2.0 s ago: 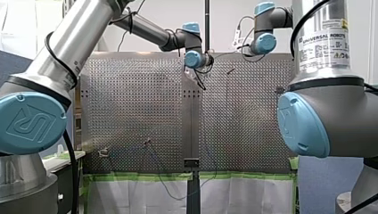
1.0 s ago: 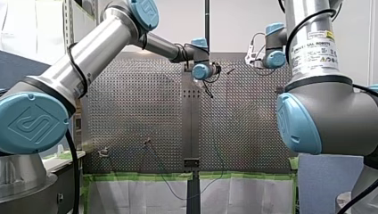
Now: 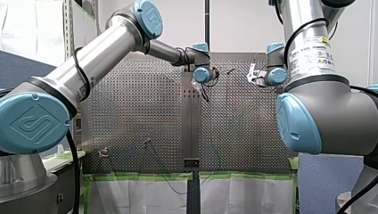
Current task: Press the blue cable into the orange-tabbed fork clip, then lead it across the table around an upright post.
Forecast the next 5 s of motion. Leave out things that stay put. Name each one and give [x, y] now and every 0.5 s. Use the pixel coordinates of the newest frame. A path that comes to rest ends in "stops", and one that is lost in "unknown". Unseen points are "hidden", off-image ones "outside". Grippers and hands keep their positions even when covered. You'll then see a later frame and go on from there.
robot's left gripper: [215, 72] [216, 82] [212, 84] [211, 84] [211, 84] [210, 84] [211, 86] [214, 88] [217, 86] [219, 81] [226, 78]
robot's right gripper: [262, 81] [261, 97] [260, 117] [264, 131] [265, 142] [269, 151] [271, 169] [272, 188] [272, 199] stops

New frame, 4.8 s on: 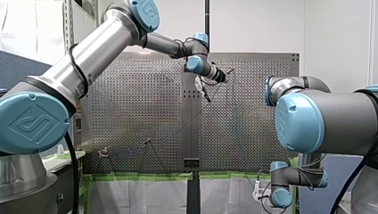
robot's left gripper: [224, 78] [227, 73] [227, 64] [226, 64] [223, 65] [221, 66] [222, 67] [216, 58] [213, 46] [209, 35] [209, 43]

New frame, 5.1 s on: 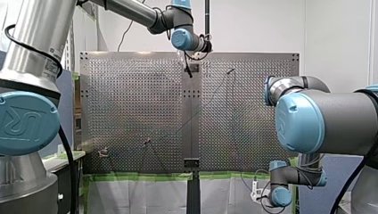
robot's left gripper: [209, 45] [208, 55] [206, 64] [203, 73] [198, 85] [189, 105] [181, 131] [175, 141] stops

